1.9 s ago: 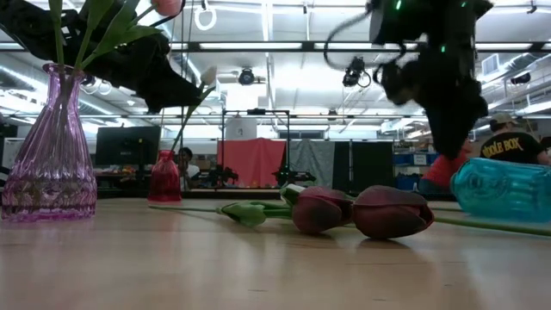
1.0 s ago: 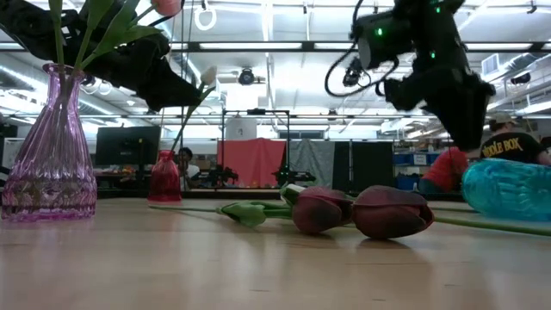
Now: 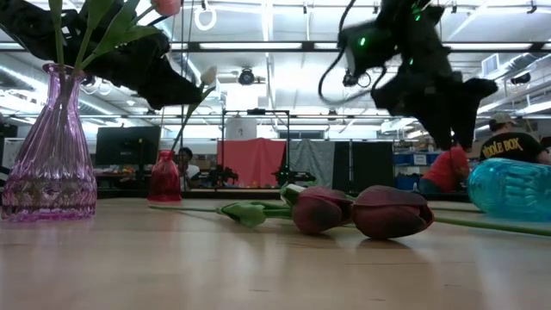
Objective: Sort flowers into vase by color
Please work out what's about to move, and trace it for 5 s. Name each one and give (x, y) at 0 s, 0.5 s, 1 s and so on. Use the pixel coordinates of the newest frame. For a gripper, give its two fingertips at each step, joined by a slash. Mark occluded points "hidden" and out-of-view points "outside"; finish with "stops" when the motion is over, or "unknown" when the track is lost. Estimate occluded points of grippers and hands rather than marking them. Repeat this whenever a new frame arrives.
turquoise glass vase: (517, 189) (519, 189) (521, 189) (521, 189) (519, 189) (525, 188) (499, 181) (448, 171) (398, 161) (374, 171) (364, 181)
robot's left gripper: (200, 101)/(200, 93) (202, 115)/(202, 108) (204, 120)/(204, 114) (203, 121)/(201, 116) (202, 123)/(199, 119) (202, 123)/(199, 119) (201, 125)/(198, 121) (201, 125)/(198, 121) (204, 121)/(202, 116) (204, 134)/(206, 132) (203, 136)/(205, 133)
robot's right gripper: (449, 148)/(470, 146) (478, 174)/(493, 166) (480, 172)/(497, 164) (476, 174)/(503, 162) (463, 180)/(489, 172) (482, 199)/(501, 191) (497, 202)/(509, 196) (469, 197)/(480, 192) (379, 150)/(389, 150) (345, 158)/(354, 158) (348, 149)/(360, 149)

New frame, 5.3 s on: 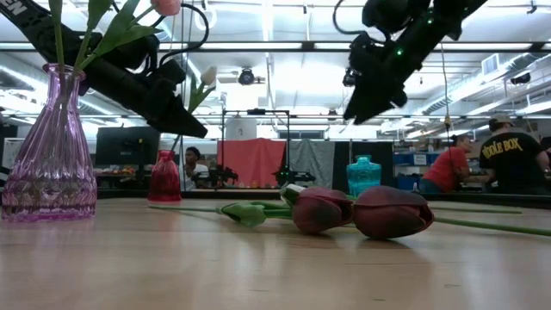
dark red tulip: (418, 207) (418, 207) (405, 191) (375, 152) (344, 113) (326, 93) (332, 104) (341, 116) stops
robot's right gripper: (344, 120)/(355, 124) (372, 195)/(376, 192) (379, 212)/(380, 210) (320, 135)/(321, 135) (324, 75)/(324, 76) (322, 91)/(323, 91) (331, 94)/(334, 94) (365, 119)/(372, 124) (373, 170)/(382, 177) (393, 196)/(400, 197) (423, 228)/(425, 227)

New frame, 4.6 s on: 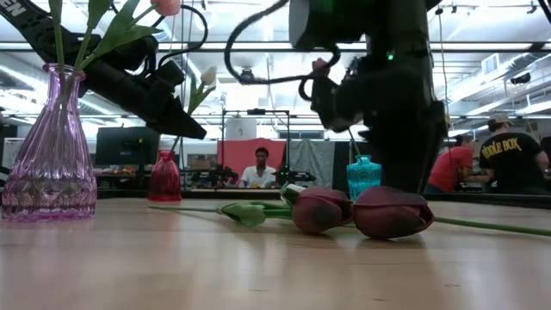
white tulip: (405, 214) (392, 214) (352, 150) (280, 61) (245, 26) (242, 30) (230, 32) (187, 44) (170, 67) (176, 98) (182, 116)
robot's left gripper: (203, 136)/(205, 133) (203, 136)/(205, 133) (215, 104)/(214, 99) (222, 64)/(220, 55) (241, 59)/(240, 48) (252, 55)/(252, 51) (237, 48)/(237, 47) (188, 56)/(188, 55) (170, 87)/(171, 87) (174, 113)/(176, 112) (162, 116)/(170, 114)
robot's right gripper: (408, 208)/(414, 207) (427, 232)/(428, 232) (368, 158)/(368, 158) (259, 50)/(260, 50) (239, 21)/(239, 22) (242, 32)/(242, 33) (251, 32)/(254, 36) (267, 79)/(271, 84) (271, 86)/(275, 91) (270, 86)/(275, 91) (288, 123)/(293, 129)

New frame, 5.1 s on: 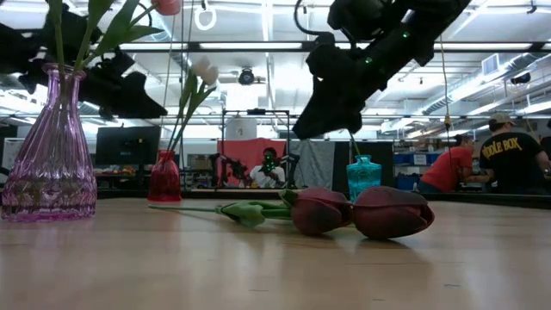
dark red tulip: (323, 213) (323, 213) (336, 204) (357, 190) (331, 157) (303, 145) (292, 141) (286, 137) (286, 133) (290, 135) (292, 136)
dark red tulip: (261, 212) (261, 212) (269, 211) (282, 210) stops
robot's left gripper: (159, 116)/(166, 113) (163, 99)/(167, 93) (165, 97)/(168, 90) (170, 102)/(168, 93) (194, 110)/(193, 107) (229, 121)/(225, 129) (239, 126)/(232, 139) (240, 126)/(238, 130) (244, 127)/(239, 136) (248, 127)/(246, 133) (247, 128)/(245, 134)
robot's right gripper: (293, 131)/(298, 137) (287, 171)/(295, 176) (271, 210)/(284, 210) (304, 212)/(305, 212) (299, 149)/(299, 149) (281, 146)/(281, 146) (269, 138)/(269, 138) (262, 134)/(263, 135) (261, 132)/(263, 133) (268, 135)/(270, 137) (265, 134)/(267, 136)

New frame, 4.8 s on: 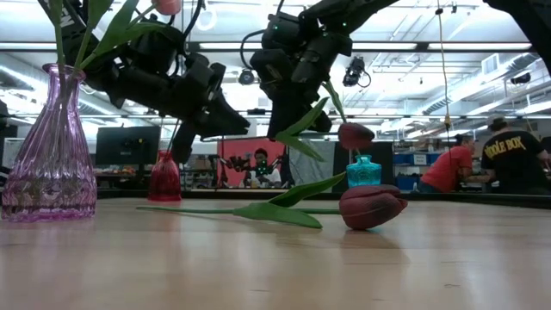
dark red tulip: (292, 136) (292, 137) (290, 136) (285, 134) (281, 127) (272, 113) (263, 98) (257, 77) (258, 39) (259, 23) (288, 30)
robot's left gripper: (248, 125)/(246, 131) (249, 125)/(247, 131) (248, 128)/(245, 134) (248, 126)/(245, 135) (247, 129)/(244, 136) (245, 133)/(245, 133) (248, 120)/(248, 121) (252, 97)/(252, 97) (254, 54)/(254, 53) (257, 45)/(257, 45) (257, 56)/(255, 50)
robot's right gripper: (270, 136)/(272, 138) (266, 134)/(268, 136) (268, 136)/(269, 138) (262, 132)/(263, 134) (258, 128)/(260, 130) (254, 111)/(258, 118) (280, 35)/(285, 45) (274, 20)/(280, 29) (257, 29)/(265, 35) (248, 13)/(254, 20) (268, 29)/(269, 31)

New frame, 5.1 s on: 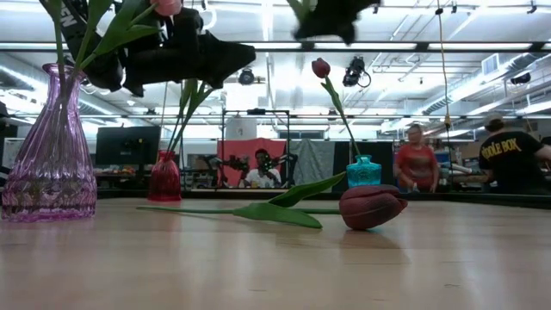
dark red tulip: (303, 34) (373, 47) (368, 71) (364, 92) (361, 100) (359, 108) stops
dark red tulip: (284, 209) (284, 209) (284, 209) (284, 209) (284, 209) (284, 209) (284, 209) (292, 183) (302, 121) (312, 33) (317, 7)
purple glass vase with pink tulips: (53, 146) (53, 146) (53, 146) (53, 146) (53, 146) (53, 146) (45, 146) stops
robot's left gripper: (255, 56)/(254, 50) (254, 90)/(254, 83) (252, 101)/(252, 96) (253, 127)/(250, 126) (244, 159)/(232, 159) (235, 171)/(208, 172) (236, 211)/(205, 216) (230, 216)/(229, 217) (285, 132)/(285, 132) (304, 42)/(304, 42) (313, 11)/(313, 11)
robot's right gripper: (289, 35)/(289, 36) (364, 48)/(365, 49) (366, 75)/(367, 75) (354, 103)/(357, 104) (366, 89)/(372, 93) (394, 62)/(401, 67) (396, 54)/(404, 60) (397, 54)/(405, 61) (405, 46)/(412, 54) (349, 8)/(352, 21) outside/(313, 1)

